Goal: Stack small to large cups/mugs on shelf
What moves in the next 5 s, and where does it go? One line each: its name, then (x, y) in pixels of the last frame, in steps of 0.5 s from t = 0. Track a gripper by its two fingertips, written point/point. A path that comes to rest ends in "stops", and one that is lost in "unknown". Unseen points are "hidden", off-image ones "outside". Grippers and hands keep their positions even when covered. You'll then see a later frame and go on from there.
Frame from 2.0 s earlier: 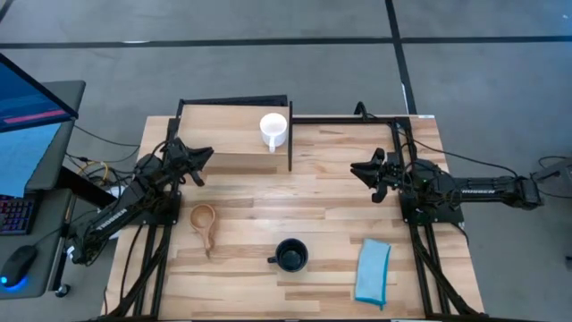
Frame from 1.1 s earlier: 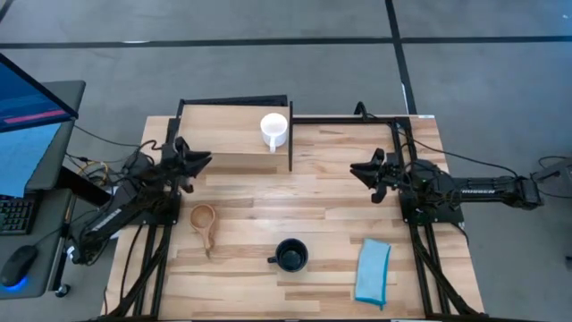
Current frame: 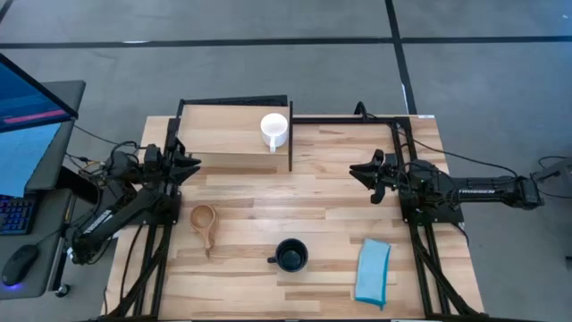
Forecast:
robot's left gripper: (200, 161)/(199, 166) (201, 160)/(200, 165) (230, 166)/(229, 172) (244, 194)/(241, 200) (255, 197)/(253, 204) (266, 210)/(260, 225) (279, 208)/(275, 226) (286, 220)/(284, 238) (296, 228)/(293, 243) (299, 223)/(294, 236) (296, 228)/(289, 239)

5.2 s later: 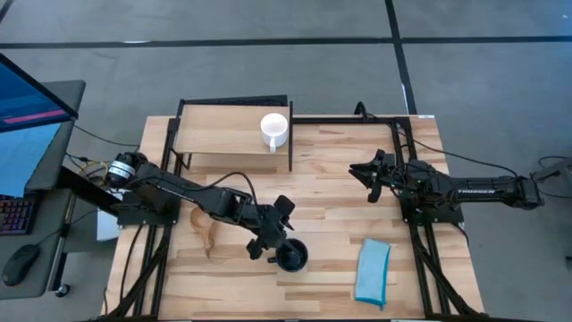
black mug: (290, 256) (290, 256) (290, 256) (290, 256) (290, 256) (290, 256) (290, 256) (290, 254) (290, 248) (290, 234) (286, 205)
robot's left gripper: (294, 229)/(287, 240) (299, 229)/(292, 241) (308, 234)/(299, 245) (311, 238)/(302, 247) (309, 242)/(300, 251) (307, 243)/(301, 248) (306, 244)/(301, 250) (305, 243)/(300, 249) (301, 241)/(300, 242) (298, 224)/(298, 224) (295, 195)/(295, 195)

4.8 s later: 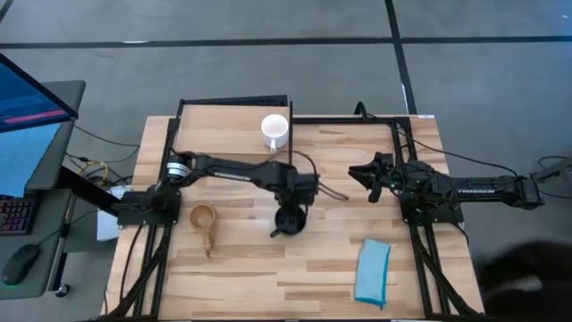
black mug: (290, 221) (277, 186) (254, 152) (244, 138) (240, 131) (238, 126) (236, 125) (239, 127) (238, 128) stops
robot's left gripper: (295, 210)/(295, 210) (279, 167)/(279, 167) (252, 136)/(252, 136) (242, 125)/(242, 125) (230, 114)/(230, 114) (233, 115)/(233, 115) (232, 112)/(232, 112) (235, 116)/(235, 117) (232, 119)/(233, 120) stops

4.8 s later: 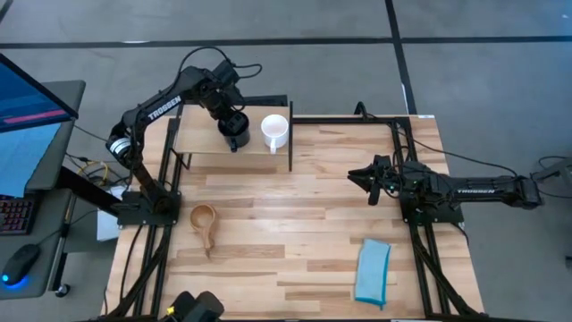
robot's left gripper: (230, 122)/(231, 123) (230, 122)/(231, 123) (229, 120)/(233, 124) (225, 114)/(230, 119) (221, 106)/(226, 110) (210, 103)/(214, 108) (195, 139)/(197, 145) (191, 164)/(193, 170) (183, 175)/(186, 180) (189, 188)/(191, 192) (199, 193)/(200, 196)

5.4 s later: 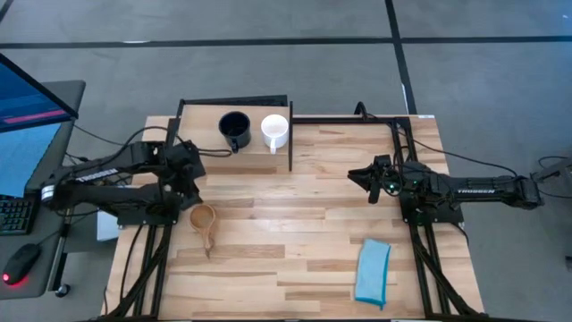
robot's left gripper: (200, 192)/(203, 202) (199, 192)/(204, 202) (193, 189)/(199, 200) (189, 193)/(195, 205) (193, 196)/(200, 208) (196, 201)/(203, 212) (200, 200)/(206, 212) (200, 202)/(205, 212) (203, 207)/(204, 208) (206, 207)/(207, 209) (209, 203)/(209, 205)

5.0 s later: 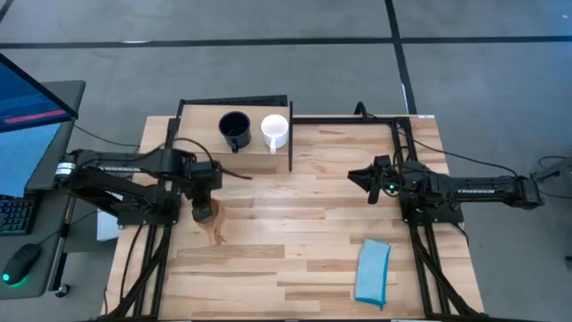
wooden cup with handle: (212, 217) (207, 193) (204, 171) (203, 152) (203, 134) (202, 126) (200, 126) (201, 126) (203, 128) stops
robot's left gripper: (209, 203)/(209, 205) (206, 175)/(206, 176) (200, 151)/(201, 153) (186, 132)/(186, 134) (191, 120)/(192, 122) (199, 111)/(200, 112) (195, 109)/(196, 110) (196, 110)/(197, 111) (200, 112)/(201, 113) stops

